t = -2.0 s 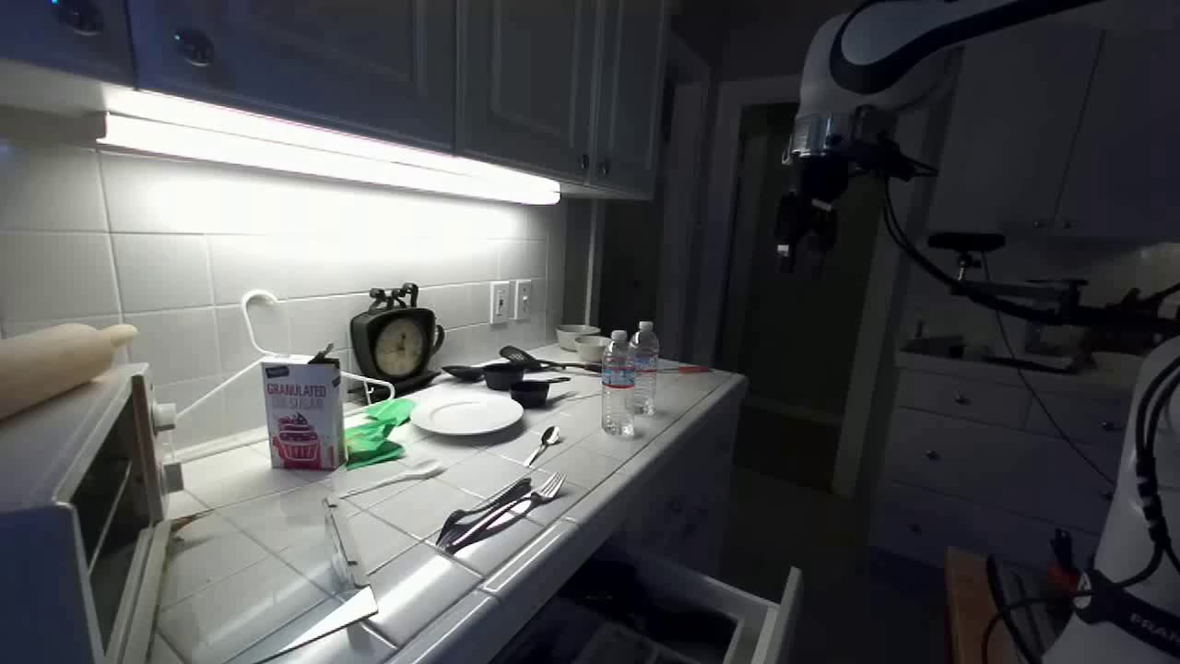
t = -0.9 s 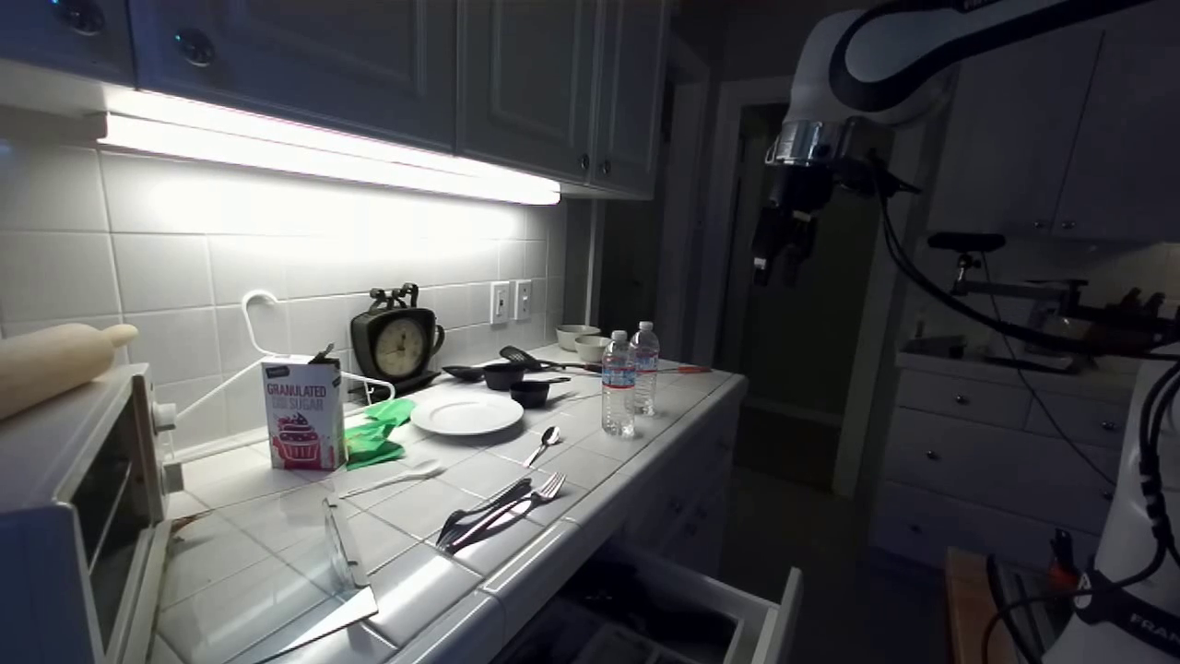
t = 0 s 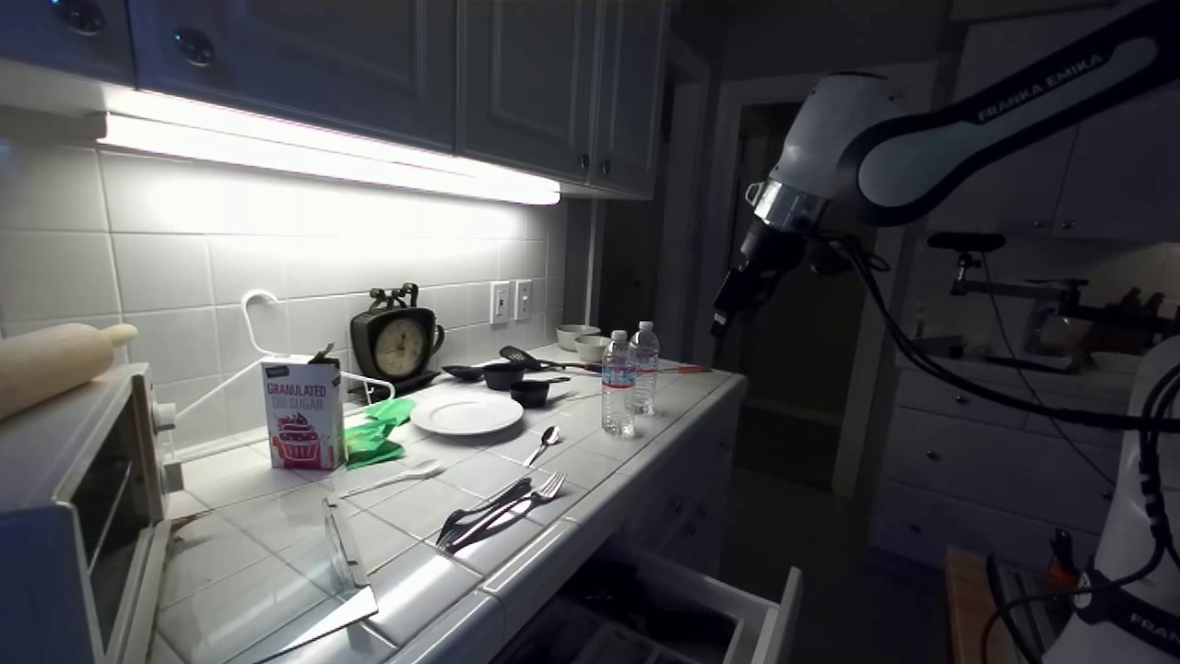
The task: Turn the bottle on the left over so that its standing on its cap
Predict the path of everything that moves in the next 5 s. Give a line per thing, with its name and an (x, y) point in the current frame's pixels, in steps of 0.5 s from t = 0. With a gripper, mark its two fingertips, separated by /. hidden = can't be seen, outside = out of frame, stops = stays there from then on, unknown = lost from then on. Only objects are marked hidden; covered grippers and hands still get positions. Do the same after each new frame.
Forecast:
gripper: (741, 323)/(715, 335) (739, 324)/(714, 336) (714, 355)/(686, 366) (691, 360)/(663, 372) (691, 348)/(659, 358) (686, 355)/(653, 367) (684, 350)/(653, 366) (674, 357)/(643, 377) (661, 370)/(628, 389) (646, 378)/(613, 396) (635, 380)/(601, 398)

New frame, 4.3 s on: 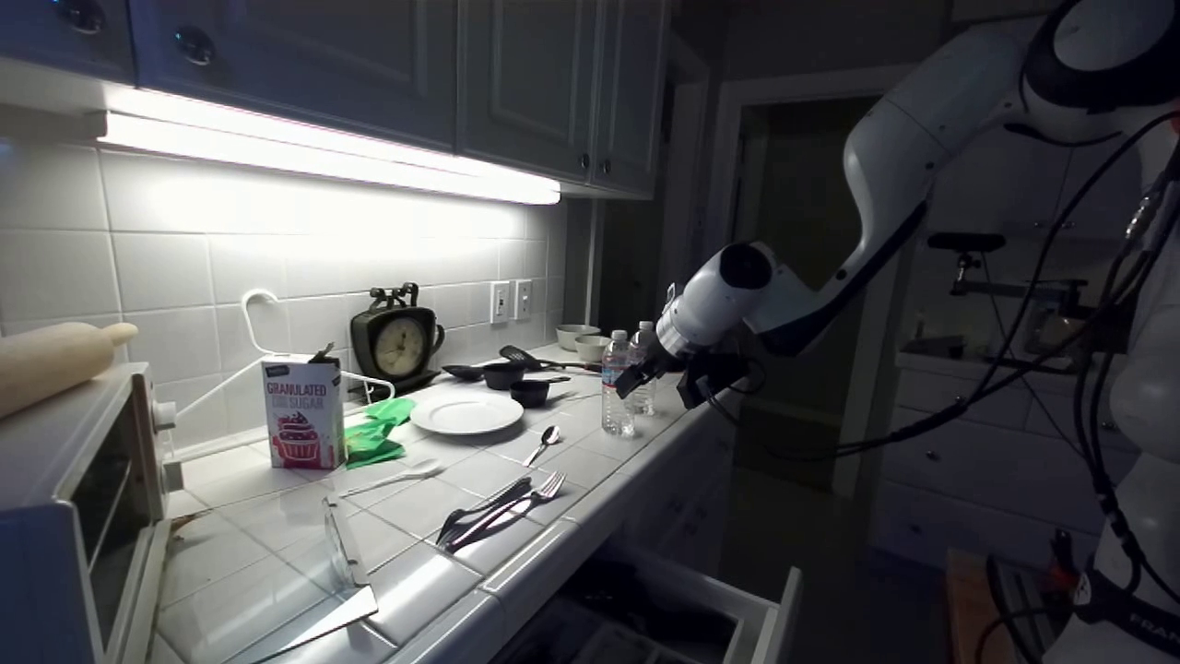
clear plastic water bottle: (618, 386) (617, 386) (616, 386) (616, 386) (620, 388) (624, 390) (627, 391) (623, 394) (624, 392) (641, 376) (647, 365)
gripper: (654, 375)/(620, 394) (639, 378)/(605, 396) (631, 381)/(599, 399) (622, 389)/(604, 398) (628, 392)/(614, 399) (634, 396)/(621, 403) (634, 396)/(621, 403) (632, 398)/(619, 405) (626, 408)/(616, 415) (655, 387)/(647, 396) (656, 365)/(651, 378)

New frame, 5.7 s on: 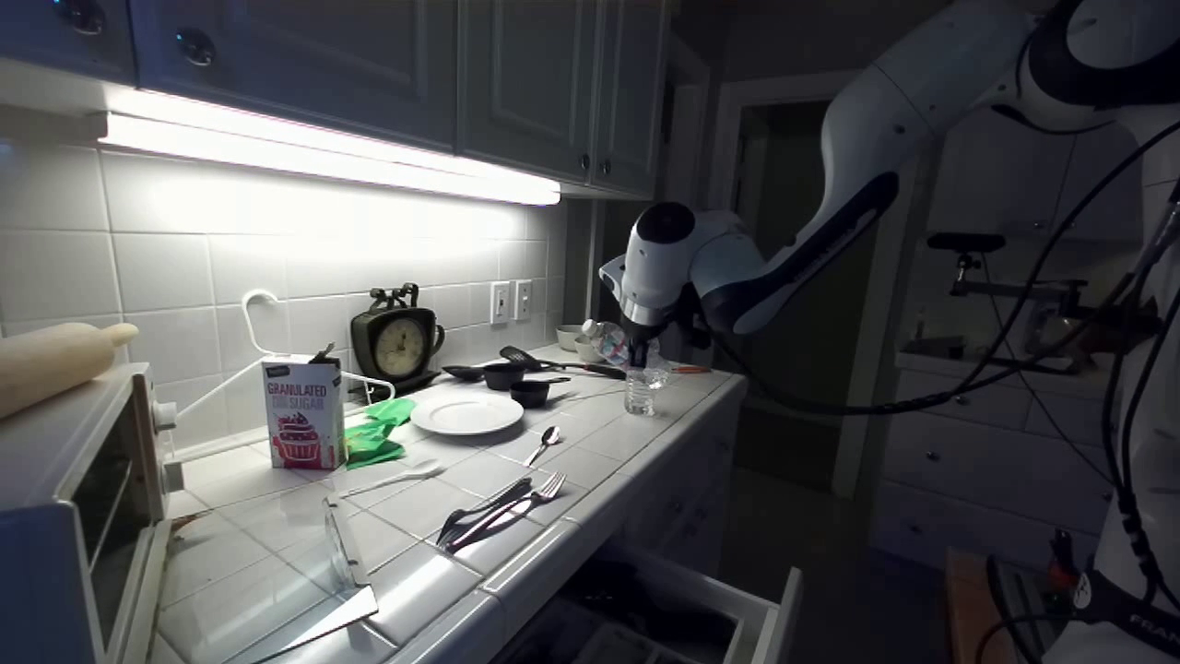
clear plastic water bottle: (631, 356) (627, 349) (626, 340) (627, 327) (628, 315) (629, 303) (629, 291) (627, 288) (626, 301) (623, 318) (616, 336)
gripper: (633, 349)/(632, 366) (632, 348)/(630, 366) (625, 320)/(625, 340) (616, 307)/(618, 326) (620, 298)/(624, 316) (628, 288)/(633, 306) (627, 278)/(633, 295) (625, 277)/(630, 292) (622, 292)/(631, 305) (615, 313)/(627, 325) (608, 330)/(621, 341)

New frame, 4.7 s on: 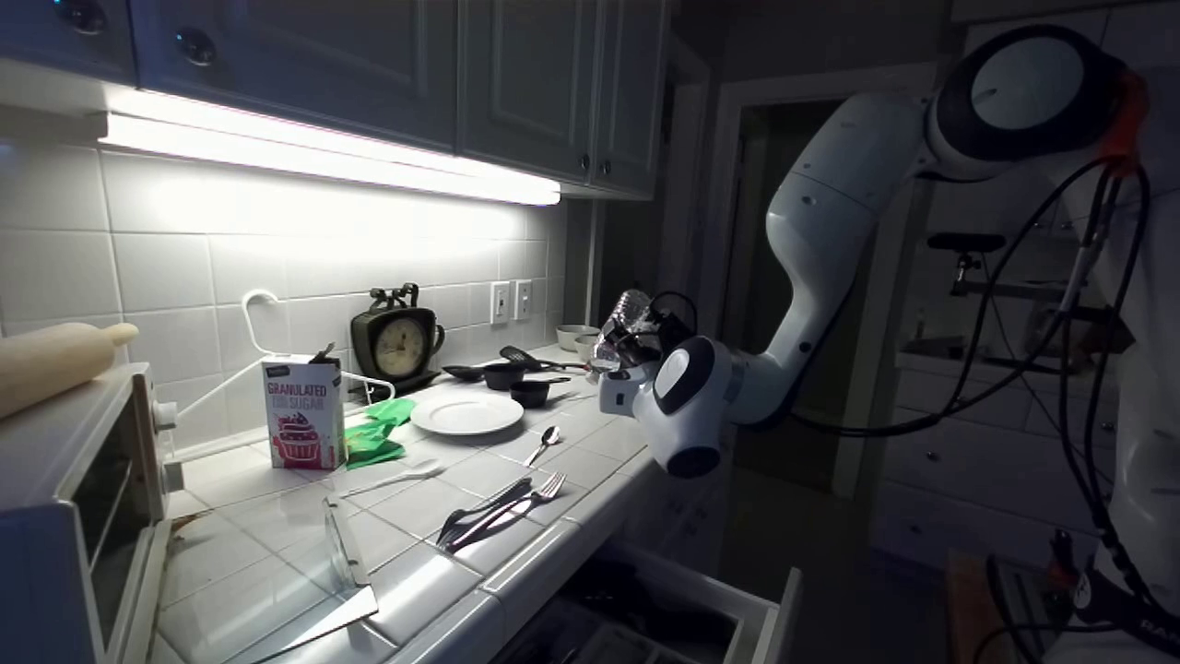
clear plastic water bottle: (619, 326) (613, 345) (611, 357) (610, 357) (610, 358) (610, 362) (607, 366) (602, 371) stops
gripper: (611, 322)/(624, 333) (606, 338)/(619, 348) (602, 350)/(616, 360) (602, 351)/(617, 360) (602, 350)/(617, 357) (602, 355)/(617, 361) (599, 357)/(614, 361) stops

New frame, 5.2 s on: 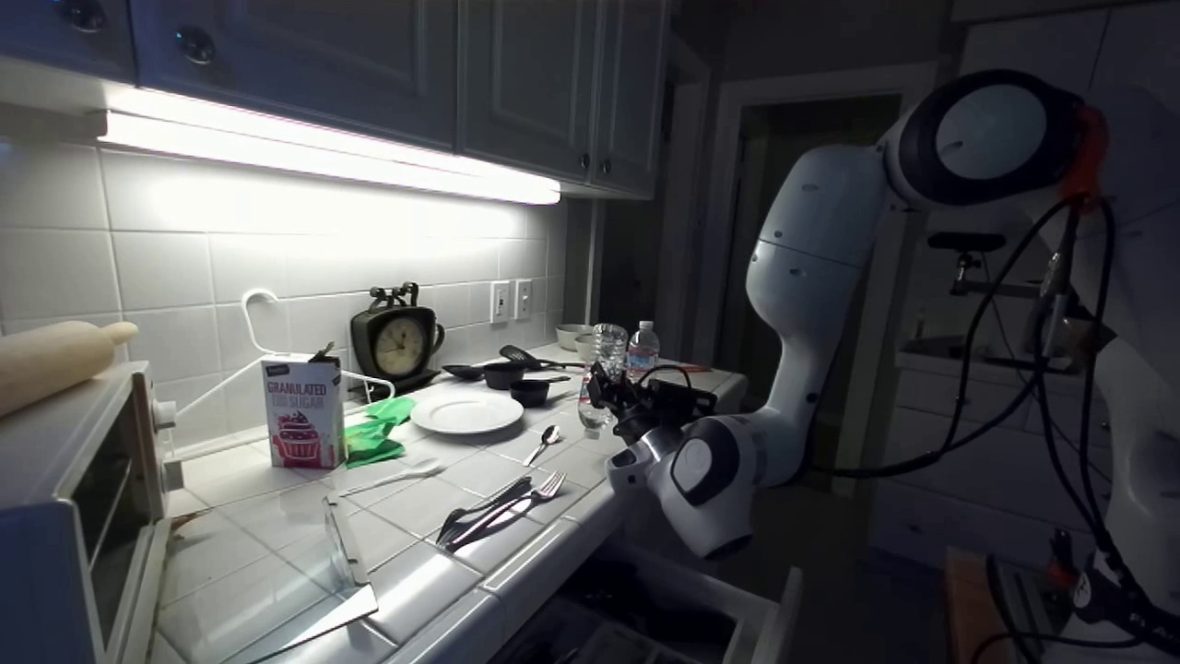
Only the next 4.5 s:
gripper: (592, 368)/(607, 372) (592, 364)/(607, 369) (587, 376)/(602, 379) (583, 380)/(599, 381) (586, 381)/(601, 381) (587, 385)/(602, 383) stops

